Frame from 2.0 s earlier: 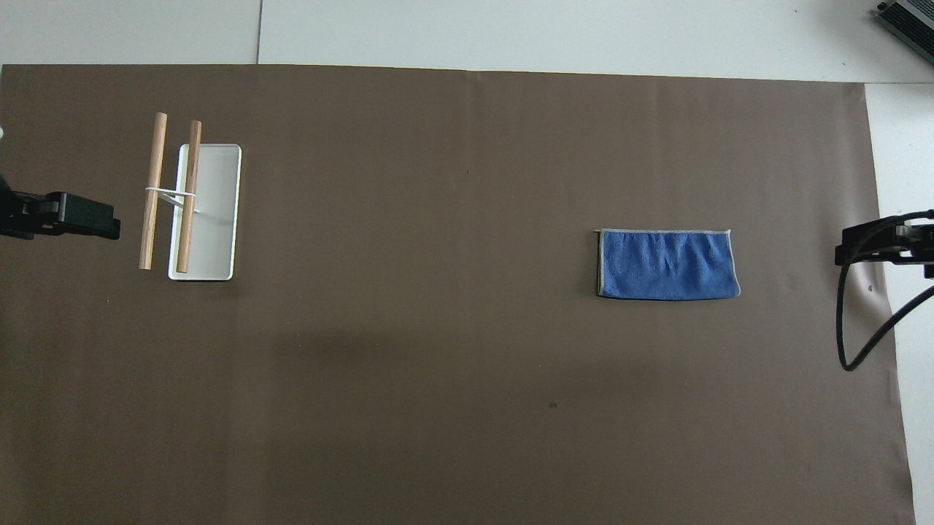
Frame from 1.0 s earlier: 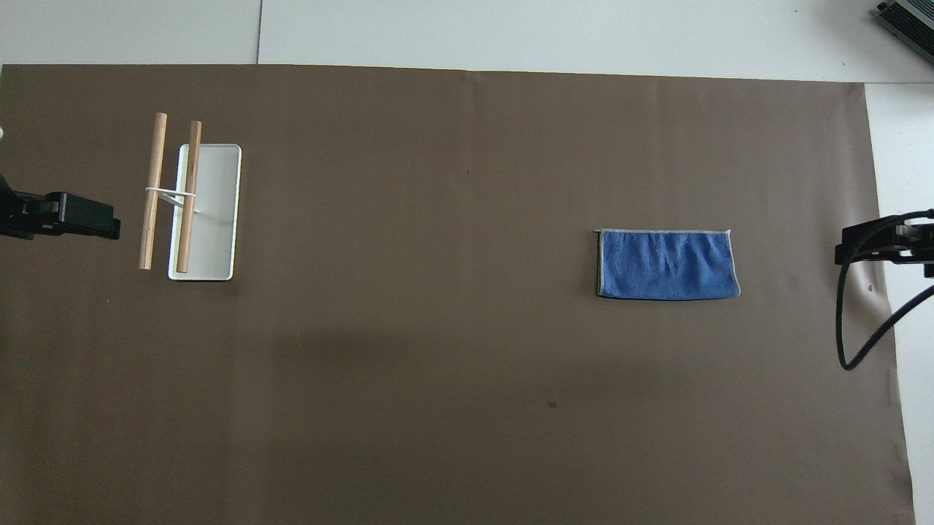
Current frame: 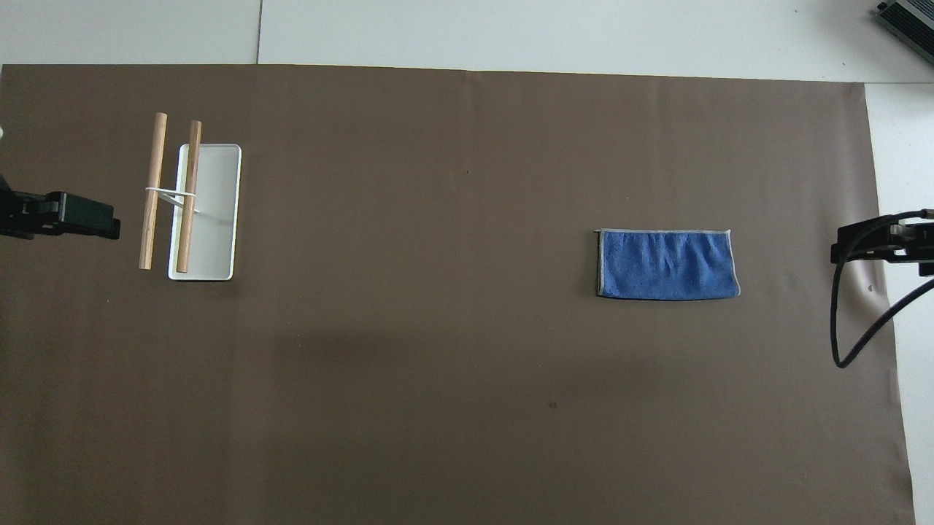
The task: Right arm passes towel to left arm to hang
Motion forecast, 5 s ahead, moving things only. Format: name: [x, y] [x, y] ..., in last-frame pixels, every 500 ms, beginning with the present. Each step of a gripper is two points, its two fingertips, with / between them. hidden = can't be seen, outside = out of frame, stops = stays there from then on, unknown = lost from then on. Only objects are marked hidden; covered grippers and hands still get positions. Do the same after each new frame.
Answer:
blue towel: [668, 264] [668, 264] [668, 264] [668, 264] [668, 264] [668, 264] [665, 262] [648, 250] [609, 214] [527, 183] [429, 191]
robot's left gripper: [112, 227]/[31, 228] [112, 227]/[31, 228] [113, 227]/[31, 228] [113, 227]/[32, 228] [113, 227]/[32, 228] [113, 227]/[32, 228] [113, 227]/[32, 228] [113, 228]/[32, 228] [119, 228]/[37, 228] [146, 213]/[74, 220] [215, 188]/[170, 223]
robot's right gripper: [918, 266]/[836, 255] [824, 239]/[754, 234] [737, 250]/[681, 248] [707, 262]/[657, 261] [702, 266]/[653, 267] [699, 265]/[650, 266] [680, 261]/[663, 262] [667, 254]/[662, 254] [637, 217]/[633, 217] [554, 186]/[550, 186] [456, 198]/[453, 196]

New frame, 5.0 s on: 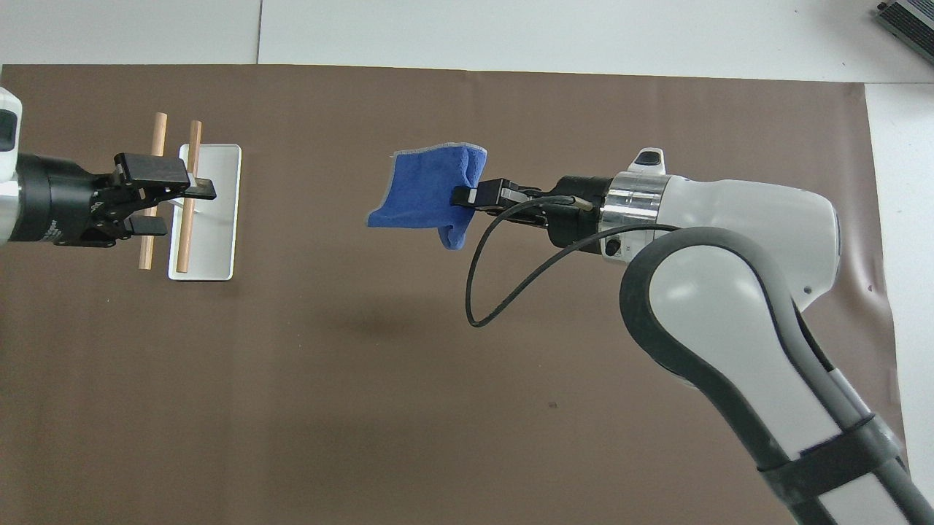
blue towel: [432, 191] [374, 196] [355, 203] [362, 201] [357, 200] [327, 211] [294, 226] [238, 210] [184, 207] [152, 196] [145, 199]
robot's left gripper: [210, 189]/[164, 223] [296, 166]/[266, 225] [337, 151]/[322, 223] [339, 175]/[333, 202] [324, 191]/[324, 193] [293, 183]/[292, 185] [274, 194]/[273, 195] [222, 188]/[222, 189] [129, 170]/[128, 171] [78, 152]/[77, 153] [60, 167]/[58, 169]
robot's right gripper: [459, 198]/[456, 196] [401, 206]/[398, 204] [386, 212]/[383, 210] [387, 212]/[383, 210] [388, 211]/[385, 209] [440, 195]/[408, 178] [554, 174]/[509, 167] [643, 183]/[589, 195] [747, 195]/[678, 204] [880, 209]/[798, 205] [894, 248]/[817, 236]

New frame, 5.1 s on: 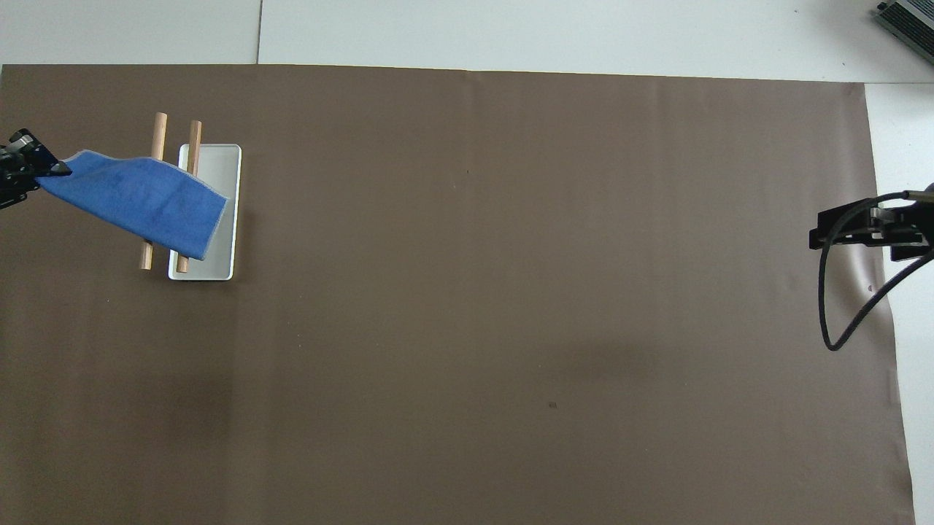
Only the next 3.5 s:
blue towel: [144, 200] [182, 207] stops
robot's left gripper: [61, 168]/[57, 173] [64, 155]/[28, 196] [100, 179]/[52, 220] [178, 230]/[115, 258] [197, 257]/[127, 267] [153, 252]/[73, 255] [115, 247]/[29, 250] [107, 246]/[20, 248]
robot's right gripper: [892, 250]/[816, 239] outside/[864, 243] outside/[855, 254] [931, 252]/[849, 247] outside/[860, 242] stops

